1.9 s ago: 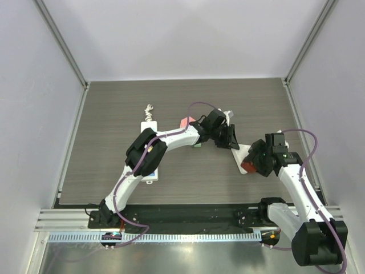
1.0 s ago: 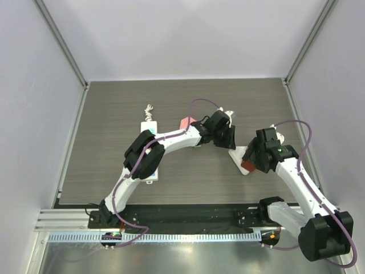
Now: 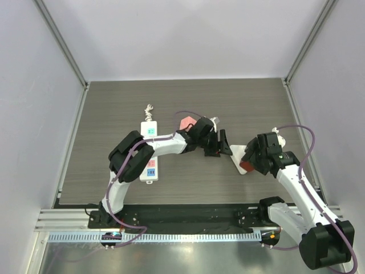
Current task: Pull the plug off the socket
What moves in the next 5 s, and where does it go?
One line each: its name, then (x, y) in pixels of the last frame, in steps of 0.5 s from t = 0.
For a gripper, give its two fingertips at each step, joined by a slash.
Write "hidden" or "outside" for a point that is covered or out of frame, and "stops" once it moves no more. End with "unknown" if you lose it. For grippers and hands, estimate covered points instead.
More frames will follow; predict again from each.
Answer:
red cube plug: (248, 164) (246, 164) (245, 163) (246, 162) (246, 163) (247, 162) (250, 154) (251, 158) (248, 155) (220, 156) (198, 157)
black cube plug: (256, 147) (255, 147) (255, 147) (257, 147) (257, 148) (258, 147) (253, 145) (254, 144) (249, 140) stops
white triangular socket: (242, 157) (241, 156) (240, 155) (242, 153) (242, 153) (243, 153) (240, 150) (240, 149) (236, 148) stops
robot's left gripper: (221, 156)/(232, 154) (230, 157)/(240, 153) (235, 155)/(240, 152) (236, 151)/(241, 150) (236, 149)/(241, 149) (238, 149)/(244, 148) (233, 148)/(238, 147) (234, 147)/(240, 146) (220, 151)/(232, 150) (186, 127)/(197, 124) (164, 121)/(176, 117)
robot's right gripper: (244, 159)/(255, 167) (243, 159)/(253, 168) (241, 159)/(251, 168) (242, 158)/(251, 168) (244, 157)/(252, 167) (245, 158)/(255, 167) (245, 150)/(254, 160) (248, 155)/(257, 164) (245, 151)/(255, 159) (216, 154)/(227, 159) (192, 155)/(202, 159)

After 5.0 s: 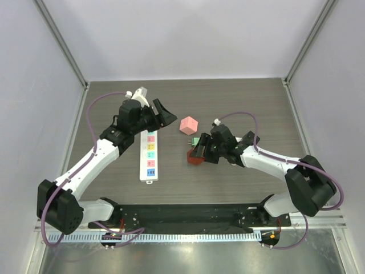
white triangular socket: (236, 148) (236, 148) (236, 149) (236, 149) (236, 149) (236, 142) (239, 140) (240, 141) (235, 147) stops
robot's left gripper: (164, 122)/(176, 117) (171, 124)/(183, 120) (212, 146)/(225, 145) (220, 155)/(233, 153) (225, 153)/(235, 151) (229, 151)/(234, 151) (232, 148)/(232, 148) (233, 149)/(233, 148) (229, 151)/(238, 150) (229, 151)/(234, 150) (230, 151)/(235, 151)
robot's right gripper: (191, 155)/(202, 159) (195, 152)/(212, 157) (246, 139)/(264, 150) (249, 141)/(266, 154) (245, 138)/(261, 150) (245, 133)/(257, 143) (248, 133)/(258, 141) (251, 136)/(260, 145) (246, 141)/(255, 150) (247, 142)/(255, 152) (251, 145)/(257, 155)

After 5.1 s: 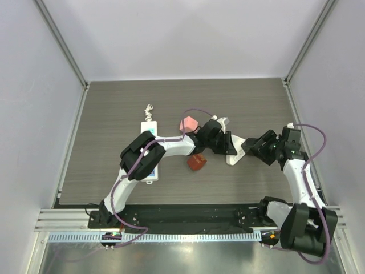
black cube plug: (250, 146) (247, 141) (246, 139) (246, 140) (250, 144) (254, 146) (254, 145) (254, 144) (225, 158) (207, 176) (209, 175)
robot's left gripper: (230, 152)/(235, 152) (227, 148)/(232, 147) (228, 148)/(233, 148) (228, 149)/(233, 149) (230, 152)/(234, 152) (232, 153)/(236, 152) (235, 149)/(240, 149) (219, 151)/(232, 151) (200, 125)/(213, 123) (194, 131)/(205, 129) (186, 143)/(197, 141)
robot's right gripper: (249, 146)/(257, 155) (260, 144)/(260, 144) (246, 139)/(257, 151) (244, 136)/(251, 145) (249, 141)/(254, 150) (253, 143)/(261, 152) (258, 136)/(267, 144) (252, 141)/(261, 149) (219, 157)/(229, 161) (201, 175)/(209, 178) (202, 172)/(217, 175)

